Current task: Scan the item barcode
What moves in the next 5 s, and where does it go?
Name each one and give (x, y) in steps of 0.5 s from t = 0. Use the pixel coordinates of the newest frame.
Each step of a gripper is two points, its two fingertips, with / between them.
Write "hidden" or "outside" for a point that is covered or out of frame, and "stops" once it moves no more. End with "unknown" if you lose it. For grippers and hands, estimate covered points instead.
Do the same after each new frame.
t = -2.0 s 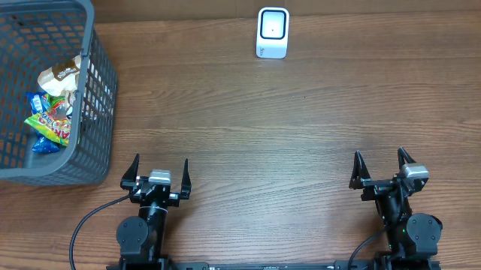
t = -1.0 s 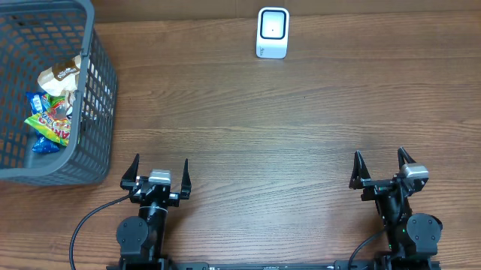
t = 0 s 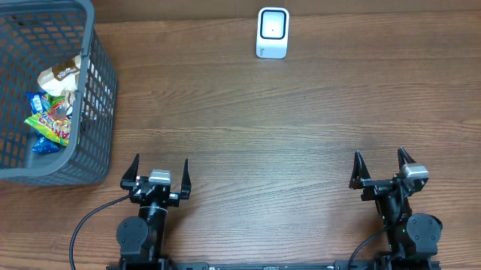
robot's left gripper: (140, 156)/(181, 160) (140, 156)/(181, 160) (140, 156)/(181, 160) (139, 155)/(181, 159) (115, 135)/(166, 138) (98, 99)/(154, 105) (87, 59)/(144, 66) (108, 53)/(157, 57) outside/(41, 68) outside/(33, 67) (47, 95)/(75, 77)
robot's right gripper: (358, 152)/(398, 149) (358, 152)/(398, 149) (358, 152)/(398, 149) (360, 150)/(402, 146) (380, 137)/(429, 132) (391, 130)/(446, 123) (374, 112)/(425, 103) (346, 108)/(384, 103) stops

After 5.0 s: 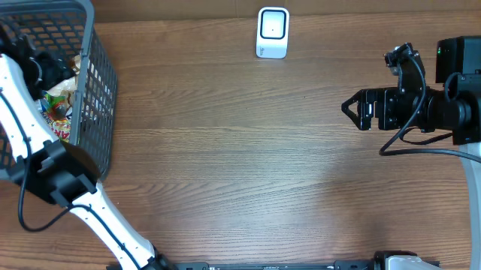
cream and brown snack pouch: (64, 84) (64, 82) (63, 80) (63, 78) (63, 79) (63, 79) (63, 79) hidden (60, 58) (127, 54) (178, 71)
robot's left gripper: (47, 95)/(75, 77) (74, 100)/(95, 88) (88, 97)/(89, 96) (57, 76)/(58, 76) (17, 68)/(44, 52) (59, 93)/(84, 80) (78, 106)/(95, 97) (90, 103)/(91, 103) (20, 58)/(20, 57) (102, 54)/(103, 54) (178, 77)/(178, 77)

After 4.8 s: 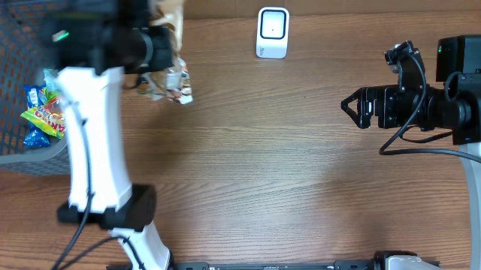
cream and brown snack pouch: (167, 52) (195, 98) (213, 98) (191, 108) (173, 115) stops
robot's left gripper: (165, 58)/(165, 58) (194, 96)/(194, 96) (208, 97)/(208, 97) (195, 103)/(207, 103) (183, 92)/(207, 92) (63, 48)/(108, 35) outside/(10, 68) (12, 112)/(45, 85) (31, 126)/(60, 101) (45, 131)/(73, 108) (67, 125)/(68, 124)

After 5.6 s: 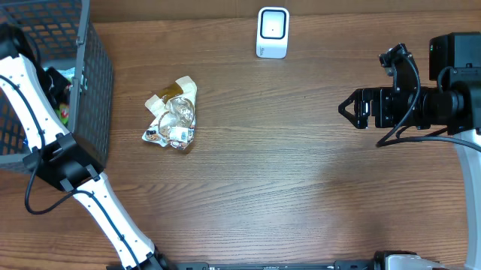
green Haribo candy bag: (51, 103) (35, 34) (114, 32) (167, 66) (221, 100) (237, 124) (228, 141) (222, 154) stops
robot's left gripper: (62, 103)/(62, 102) (37, 50)/(38, 50) (127, 45)/(128, 45) (220, 89)/(220, 89) (243, 115)/(244, 115) (222, 135)/(228, 136) (197, 139)/(233, 143) (136, 47)/(185, 37) outside/(41, 63) outside/(30, 88) (26, 132)/(55, 114)

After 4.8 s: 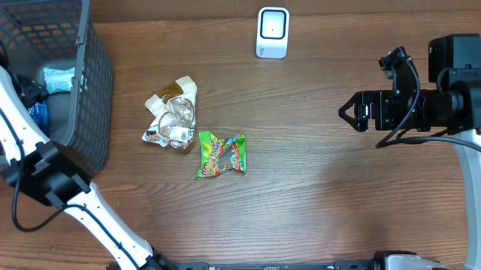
blue cookie packet: (37, 116) (37, 116) hidden hidden (32, 64) (36, 43) (96, 51) (190, 89) (209, 124) (207, 133) (207, 133)
pale mint packet: (65, 80) (65, 80) (65, 80) (67, 79) (74, 77) (77, 76) (77, 76) (77, 76) (77, 76) (77, 76) hidden
robot's left gripper: (10, 128)/(41, 107) (31, 135)/(59, 118) (34, 136)/(60, 122) (52, 129)/(53, 129) (51, 102)/(52, 101) (28, 57)/(29, 56) (135, 20)/(137, 20) (203, 100)/(204, 100) (198, 132)/(212, 133) (188, 85)/(208, 86) (55, 19)/(79, 11)

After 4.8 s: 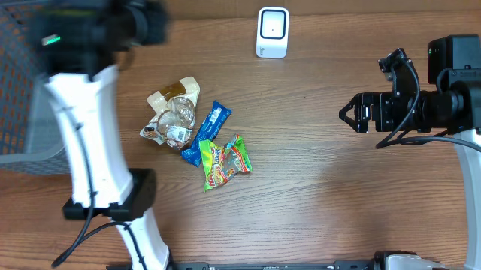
robot's left gripper: (129, 20)/(152, 17) (25, 38)/(47, 25) (49, 64)/(71, 47) (64, 76)/(84, 57) (71, 82)/(87, 63) (68, 81)/(88, 56) (75, 85)/(89, 68) (74, 87)/(91, 67) (75, 93)/(94, 70) (87, 81)/(88, 79) (93, 81)/(93, 80)

